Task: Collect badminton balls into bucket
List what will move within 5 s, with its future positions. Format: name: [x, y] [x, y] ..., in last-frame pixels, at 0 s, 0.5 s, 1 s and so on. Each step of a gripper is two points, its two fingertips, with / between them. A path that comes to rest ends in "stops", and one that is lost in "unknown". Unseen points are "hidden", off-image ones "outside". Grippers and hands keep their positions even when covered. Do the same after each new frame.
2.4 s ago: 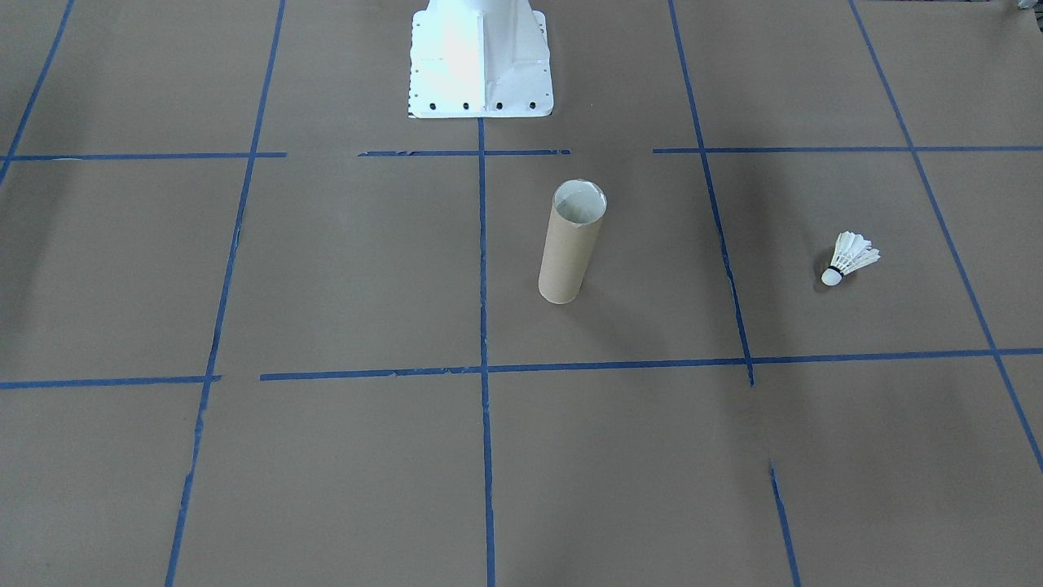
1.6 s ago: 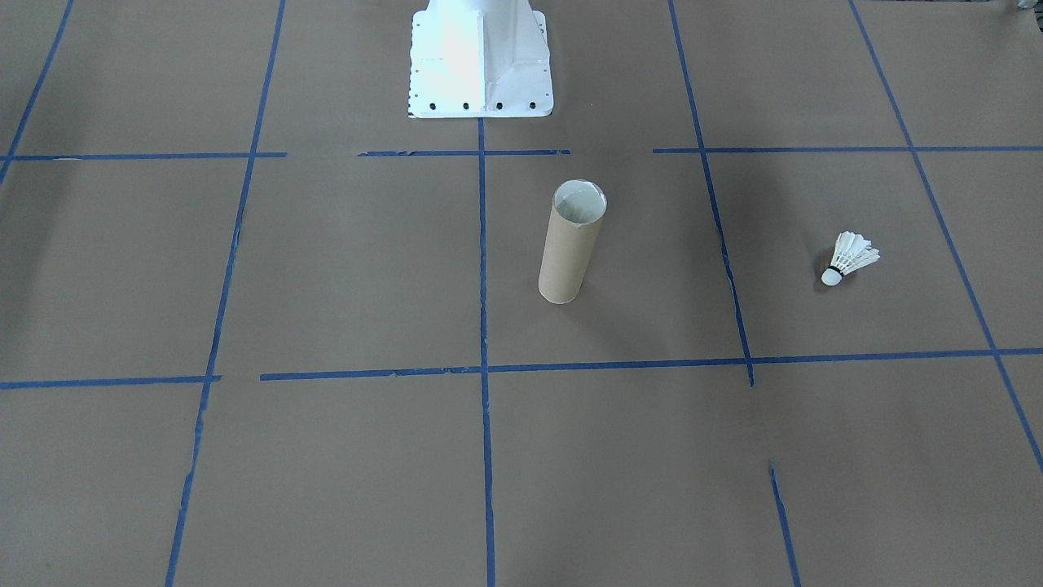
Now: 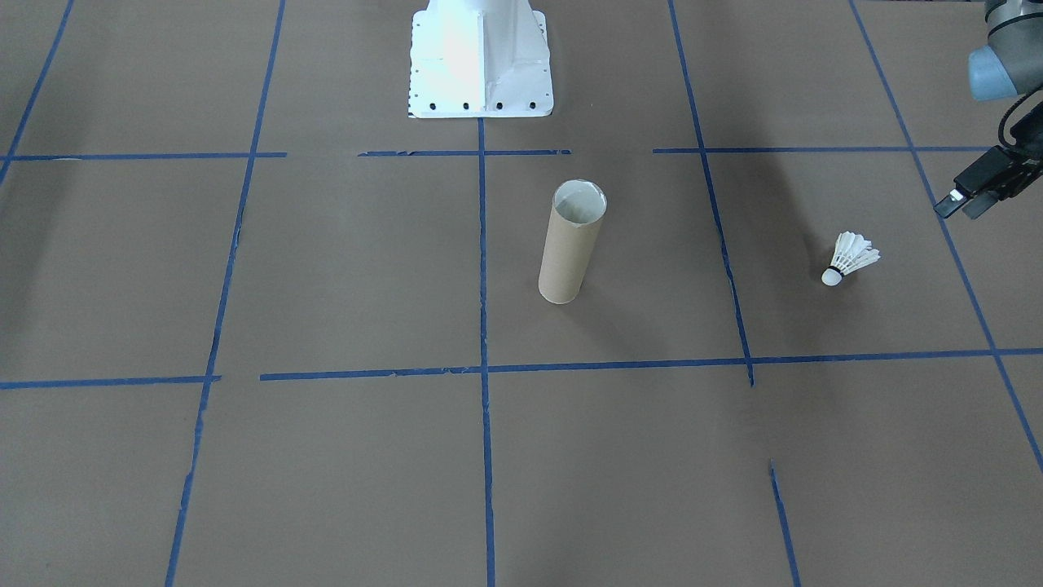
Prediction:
white feather shuttlecock: [849, 258] [849, 258] [849, 258] [849, 258] [849, 258] [848, 254] [841, 236] [834, 219] [829, 199] [818, 169] [768, 124]
black two-finger gripper: [937, 209]/[944, 217] [905, 214]/[913, 223] [879, 222]/[887, 230] [864, 236]/[872, 242] [848, 249]/[857, 254] [835, 255]/[843, 260] [826, 235]/[835, 240] [818, 214]/[827, 220] [812, 191]/[820, 197] [796, 160]/[805, 165] [739, 118]/[748, 122]

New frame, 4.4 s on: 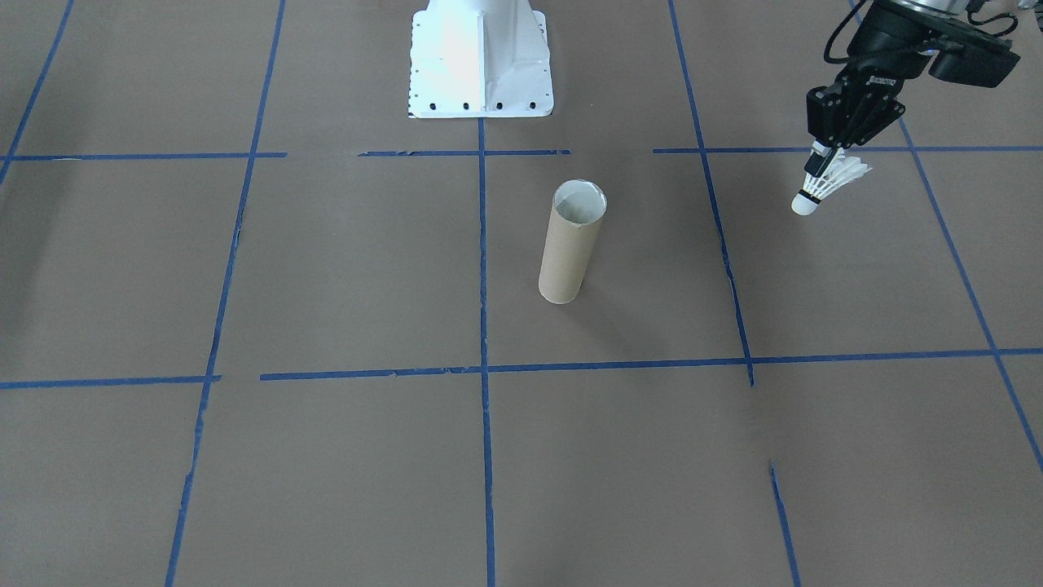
white feather shuttlecock: [829, 181] [781, 131] [717, 121] [652, 117] [616, 134] [600, 166] [584, 197] stops
black two-finger gripper: [808, 171]/[818, 176] [752, 124]/[762, 129] [689, 119]/[698, 119] [624, 121]/[634, 116] [589, 134]/[602, 127] [575, 153]/[591, 149] [561, 172]/[581, 171] [574, 183]/[624, 189] [602, 194]/[688, 208] [726, 242]/[817, 271] [851, 258]/[931, 284]

